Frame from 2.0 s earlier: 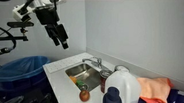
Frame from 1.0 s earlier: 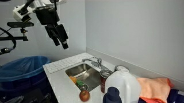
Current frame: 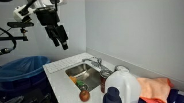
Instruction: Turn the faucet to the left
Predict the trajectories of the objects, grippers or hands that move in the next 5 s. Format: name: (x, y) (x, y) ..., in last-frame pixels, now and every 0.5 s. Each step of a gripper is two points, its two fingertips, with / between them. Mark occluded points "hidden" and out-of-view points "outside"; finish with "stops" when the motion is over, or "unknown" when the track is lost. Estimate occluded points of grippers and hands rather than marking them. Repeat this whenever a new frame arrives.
gripper: (66, 49)/(58, 46) (70, 50)/(62, 47) (71, 50)/(63, 47) (84, 54)/(75, 51) (89, 60)/(81, 57) (94, 62)/(85, 59) (94, 62)/(85, 60) (100, 67)/(91, 65) (99, 65)/(90, 64) (97, 63)/(88, 62) (90, 62)/(82, 60)

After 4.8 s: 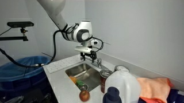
chrome faucet spout: (91, 60) (91, 59) (92, 58) (93, 58) (94, 58) stops
gripper: (93, 62)/(85, 60) (89, 61)/(81, 59) (88, 60)/(81, 58) (88, 59)/(81, 57) (90, 58)/(83, 56) (92, 57)/(85, 56) (92, 57)/(85, 56) (93, 54)/(86, 54) (95, 49)/(87, 49) (92, 45)/(84, 44) (88, 42)/(81, 41)

